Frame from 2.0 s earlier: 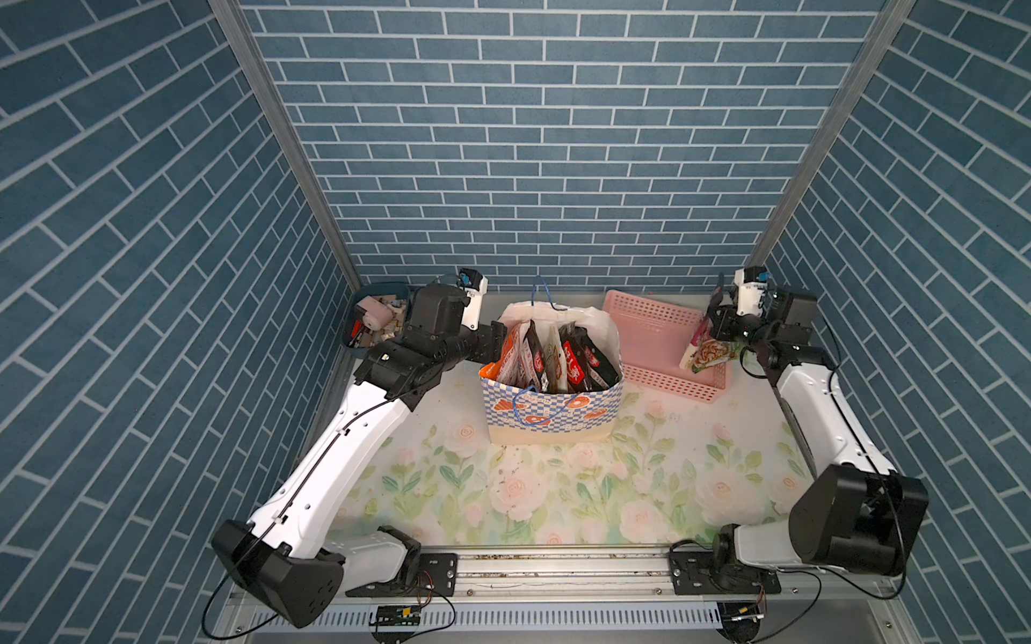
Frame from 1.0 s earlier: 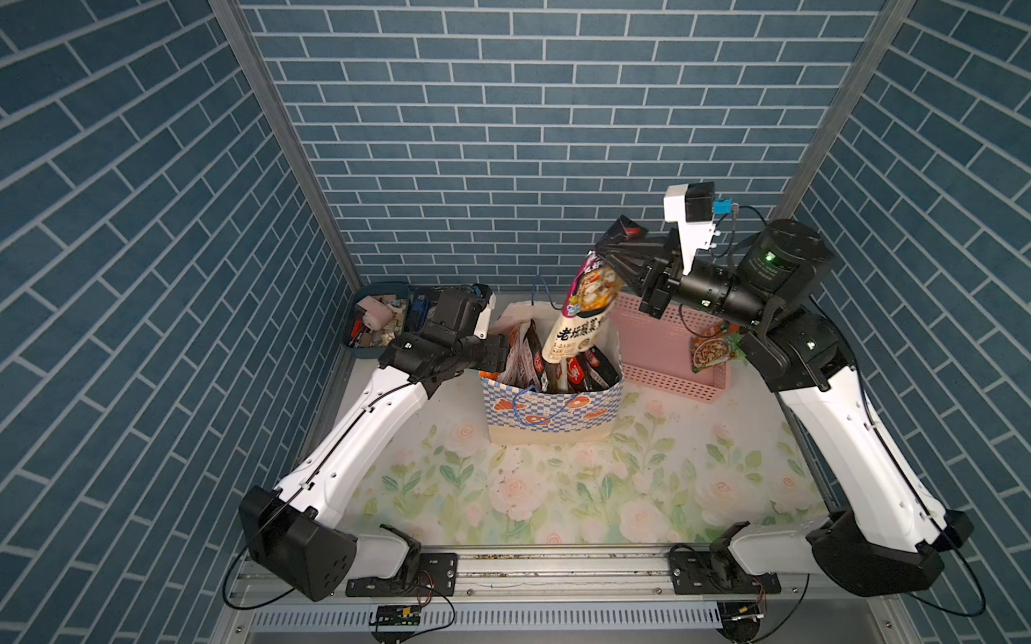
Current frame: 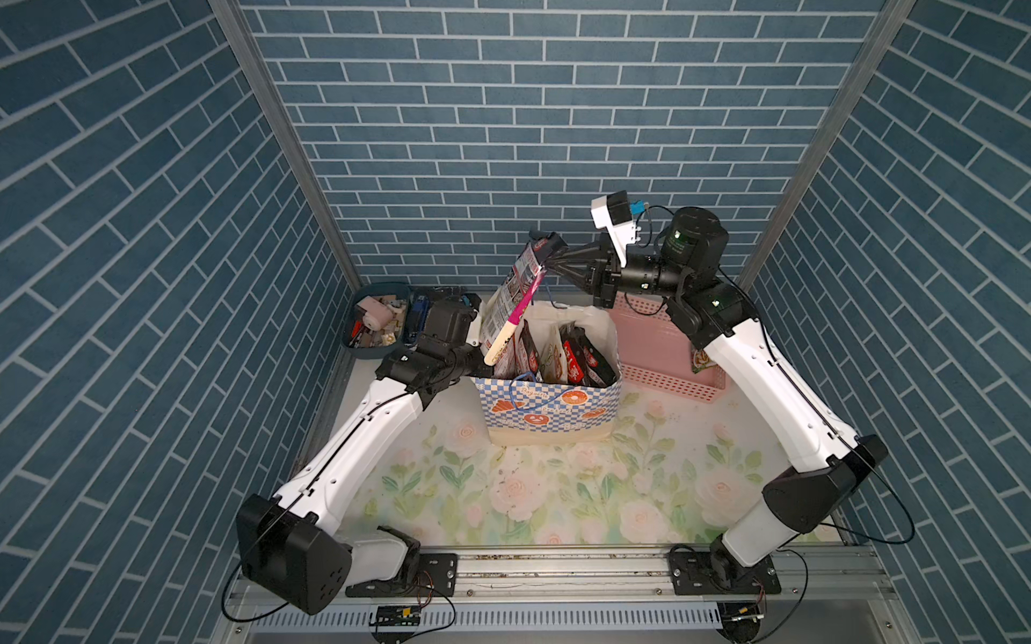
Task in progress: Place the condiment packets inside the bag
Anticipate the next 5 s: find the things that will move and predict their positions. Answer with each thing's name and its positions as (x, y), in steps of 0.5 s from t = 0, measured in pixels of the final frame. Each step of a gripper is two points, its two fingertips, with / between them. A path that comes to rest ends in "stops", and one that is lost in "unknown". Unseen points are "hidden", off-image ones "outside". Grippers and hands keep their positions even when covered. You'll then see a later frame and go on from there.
large cream and magenta packet: (514, 301) (542, 330) (554, 339) (538, 350) (543, 362) stops
orange condiment packet: (714, 346) (714, 346) (714, 346) (714, 346) (714, 346) (714, 346) (713, 346) (708, 344) (699, 341) (675, 323) (640, 292)
robot's left gripper: (488, 351)/(490, 351) (487, 351)/(488, 351) (488, 351)/(489, 351) (488, 351)/(490, 351) (490, 351)/(491, 351) (491, 337)/(507, 339) stops
robot's right gripper: (548, 264)/(548, 263) (577, 316)/(577, 315) (565, 311)/(565, 311) (538, 345)/(540, 343) (557, 327)/(576, 304) (731, 317)/(757, 327) (726, 329)/(744, 339) (722, 338)/(739, 348) (713, 336)/(724, 343) (708, 339)/(709, 339) (691, 284)/(691, 284)

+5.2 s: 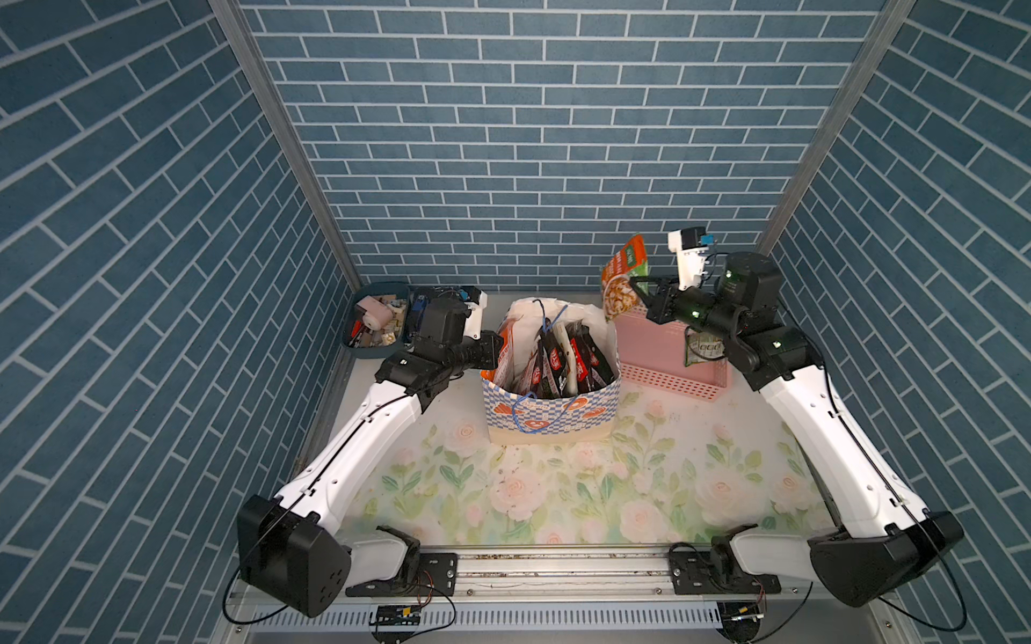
orange condiment packet: (623, 277) (544, 312) (525, 338) (526, 372) stops
green condiment packet: (712, 345) (712, 343) (712, 343) (712, 343) (712, 343) (712, 343) (709, 334) (700, 302) (636, 285) (550, 308) (521, 340)
robot's right gripper: (632, 281)/(632, 281) (539, 311)/(539, 311) (521, 333)/(522, 332) (535, 328)/(550, 324) (746, 335)/(773, 349) (735, 343)/(751, 356) (733, 347)/(736, 350) (730, 324)/(730, 324) (651, 264)/(651, 264) (530, 310)/(531, 310) (519, 329)/(519, 329)

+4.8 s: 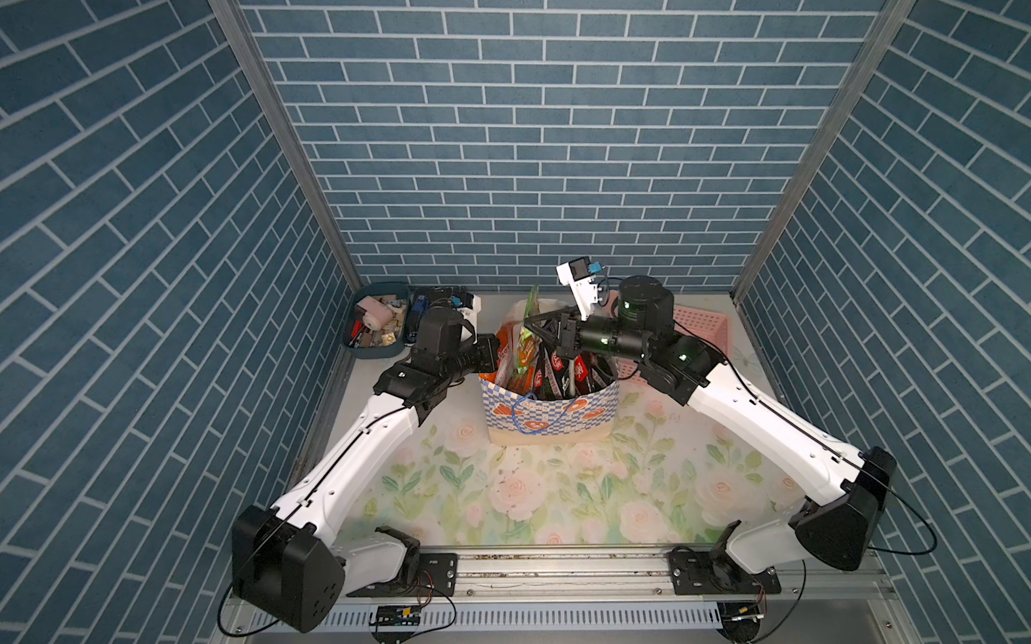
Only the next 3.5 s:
green condiment packet: (527, 333) (514, 348) (506, 355) (514, 374) stops
robot's left gripper: (498, 342)/(499, 342) (498, 342)/(499, 342) (498, 342)/(499, 342) (497, 342)/(498, 342) (468, 327)/(508, 326) (377, 370)/(421, 359) (388, 388)/(429, 379) (387, 380)/(428, 370)
robot's right gripper: (525, 323)/(525, 323) (508, 337)/(508, 336) (503, 333)/(503, 333) (512, 356)/(518, 353) (582, 299)/(608, 292) (703, 360)/(745, 363) (690, 388)/(730, 389) (673, 382)/(712, 381)

